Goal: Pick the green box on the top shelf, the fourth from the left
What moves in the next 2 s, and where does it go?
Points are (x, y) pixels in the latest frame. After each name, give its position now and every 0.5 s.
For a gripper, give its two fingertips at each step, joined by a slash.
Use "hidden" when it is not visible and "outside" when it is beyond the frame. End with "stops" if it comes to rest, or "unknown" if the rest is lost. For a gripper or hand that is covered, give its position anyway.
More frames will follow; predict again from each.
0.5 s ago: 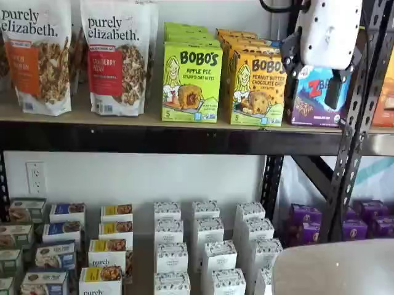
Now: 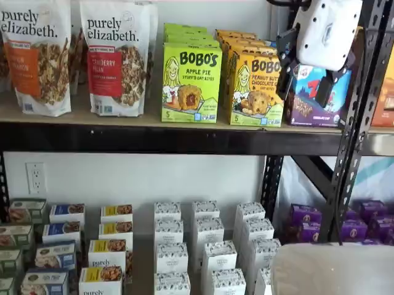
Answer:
white gripper with black fingers: (281, 98)/(321, 106) (279, 97)/(319, 105) (271, 93)/(311, 102) (255, 84)/(295, 92) (241, 76)/(280, 83)

